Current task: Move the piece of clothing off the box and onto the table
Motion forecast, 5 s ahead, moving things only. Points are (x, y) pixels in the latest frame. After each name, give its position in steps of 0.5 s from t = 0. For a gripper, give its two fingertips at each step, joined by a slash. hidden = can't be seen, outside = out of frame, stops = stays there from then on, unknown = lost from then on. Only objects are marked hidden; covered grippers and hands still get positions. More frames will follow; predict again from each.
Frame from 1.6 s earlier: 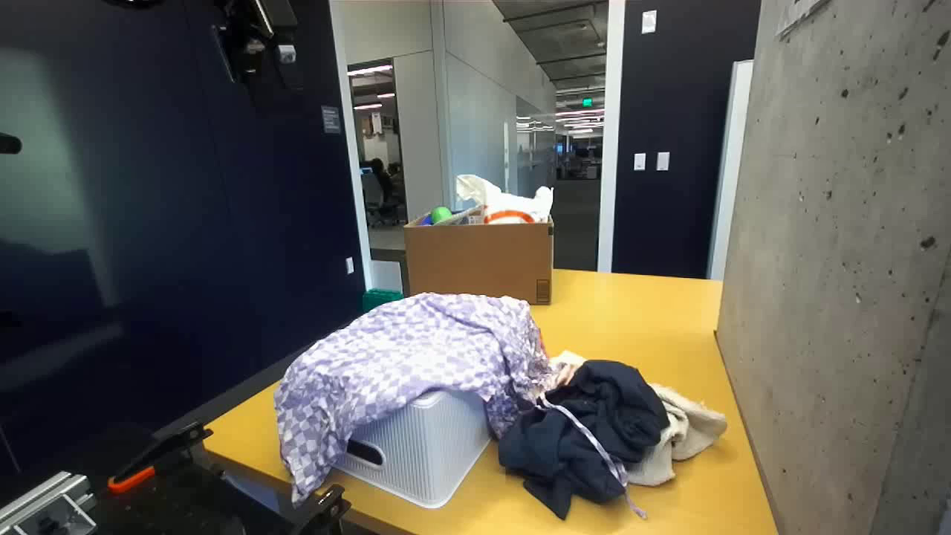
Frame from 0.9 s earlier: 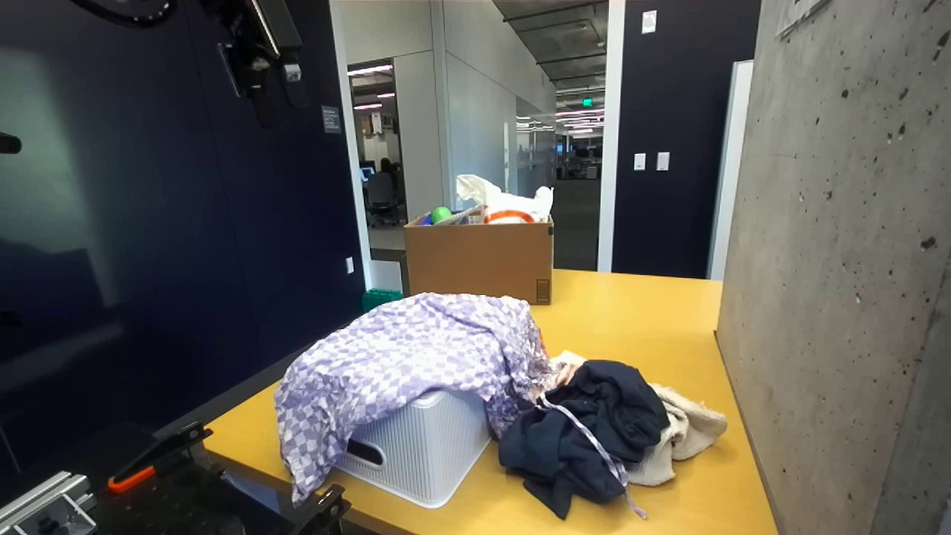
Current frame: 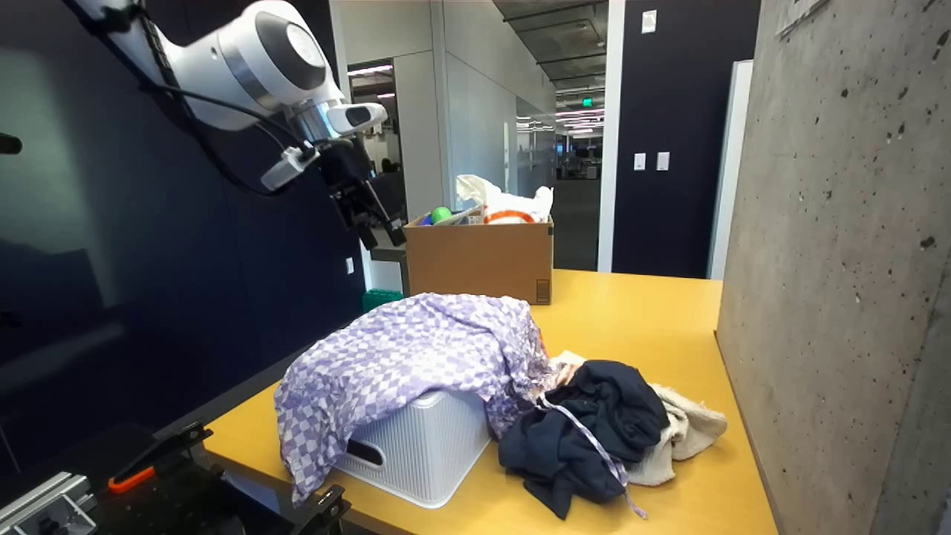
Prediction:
purple checkered garment: (407, 364) (407, 364) (407, 364) (407, 365) (408, 362) (408, 355) (415, 300) (392, 231) (393, 245) (399, 279) (404, 311)
gripper: (402, 242)/(375, 246) (425, 275)/(401, 276) (422, 292)/(400, 289) (421, 311)/(403, 305) (417, 318)/(410, 316) (412, 288)/(411, 287) (420, 190)/(419, 190) (386, 97)/(385, 98) (372, 130)/(371, 131) (402, 196)/(401, 196) (415, 264)/(414, 264)

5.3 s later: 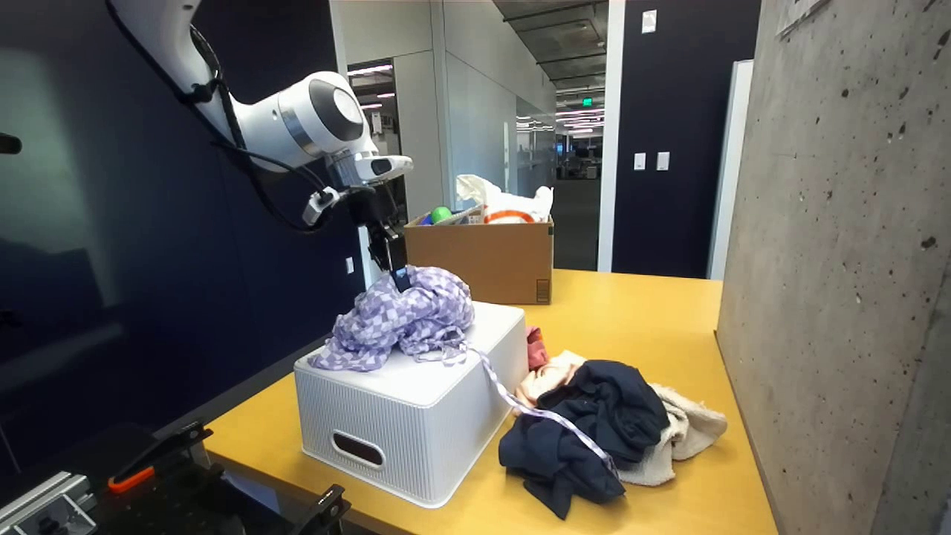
purple checkered garment: (401, 320) (403, 324) (403, 320) (406, 322) (409, 325) (412, 327) (431, 324) (501, 313) (544, 324) (566, 346) (566, 354)
gripper: (407, 288)/(406, 288) (408, 298)/(403, 297) (401, 272)/(389, 272) (395, 307)/(382, 307) (409, 342)/(395, 339) (412, 351)/(405, 350) (423, 339)/(422, 339) (503, 305)/(500, 306) (577, 268)/(573, 269) (579, 315)/(575, 316) (574, 332)/(566, 333)

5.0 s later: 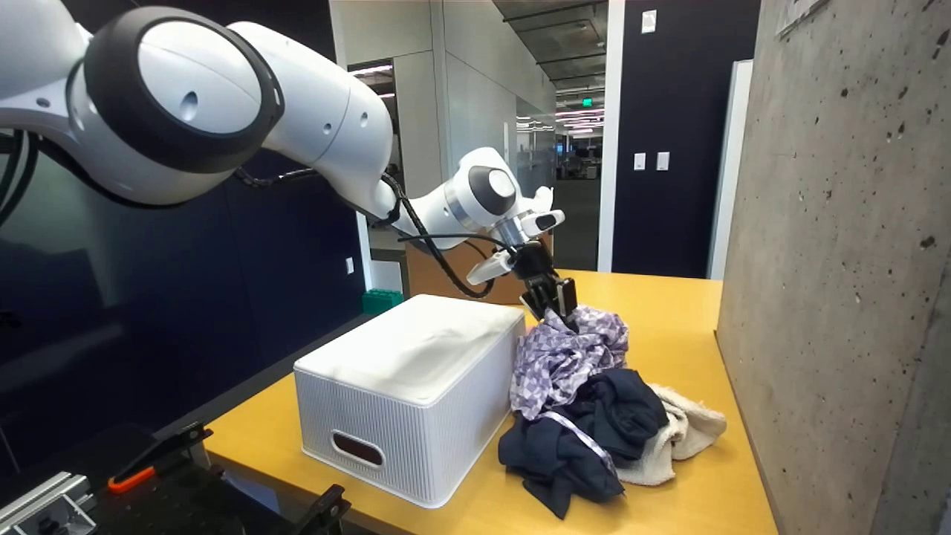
gripper: (574, 332)/(566, 333) (612, 284)/(586, 289) (614, 303)/(582, 306) (590, 344)/(564, 335) (583, 376)/(559, 361) (559, 405)/(538, 388) (537, 458)/(519, 434) (538, 439)/(519, 419) (551, 442)/(529, 424) (553, 438)/(538, 427) (551, 432)/(525, 413)

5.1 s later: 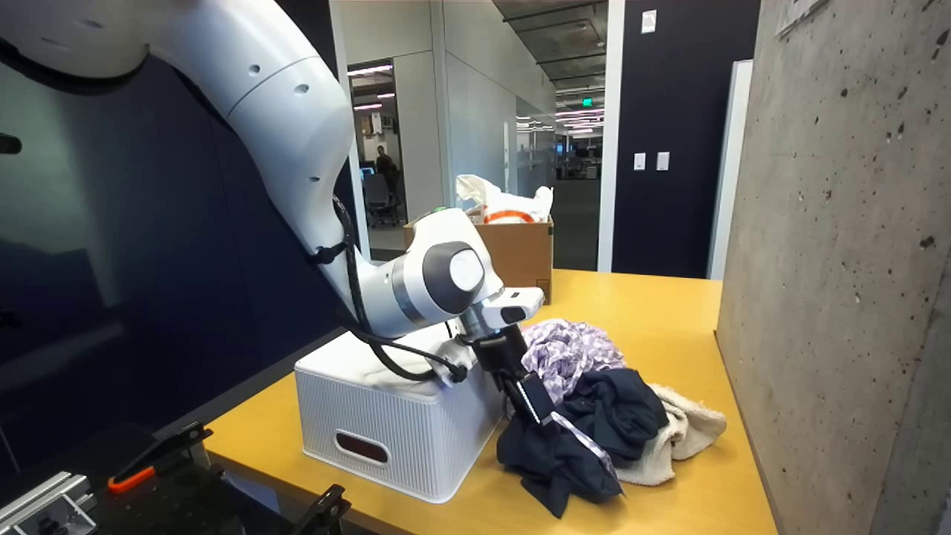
dark navy garment: (584, 435) (584, 435) (584, 435) (584, 436) (584, 437) (587, 438) (594, 438) (597, 437) (599, 427) (599, 358) (576, 285)
gripper: (551, 433)/(525, 413) (561, 419)/(534, 402) (573, 433)/(535, 413) (561, 436)/(518, 414) (546, 447)/(502, 423) (560, 469)/(515, 440) (576, 477)/(548, 458) (565, 462)/(560, 459) (578, 423)/(573, 420) (582, 304)/(578, 302) (562, 182)/(558, 181)

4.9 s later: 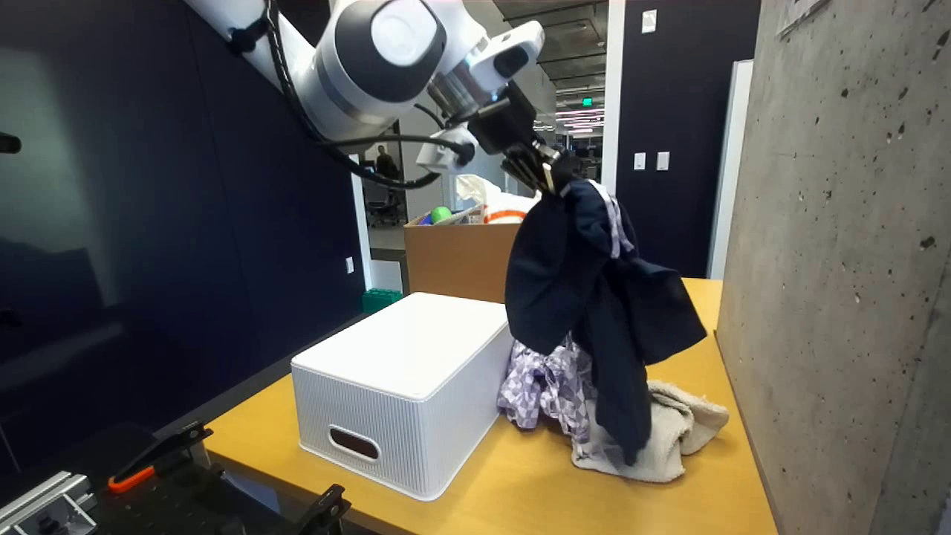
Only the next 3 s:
dark navy garment: (593, 297) (531, 250) (467, 204) (441, 251) (419, 294) (423, 313) (423, 315)
gripper: (572, 208)/(568, 207) (528, 156)/(525, 156) (464, 128)/(461, 127) (430, 181)/(427, 179) (428, 252)/(425, 250) (422, 301)/(420, 299) (428, 310)/(415, 302)

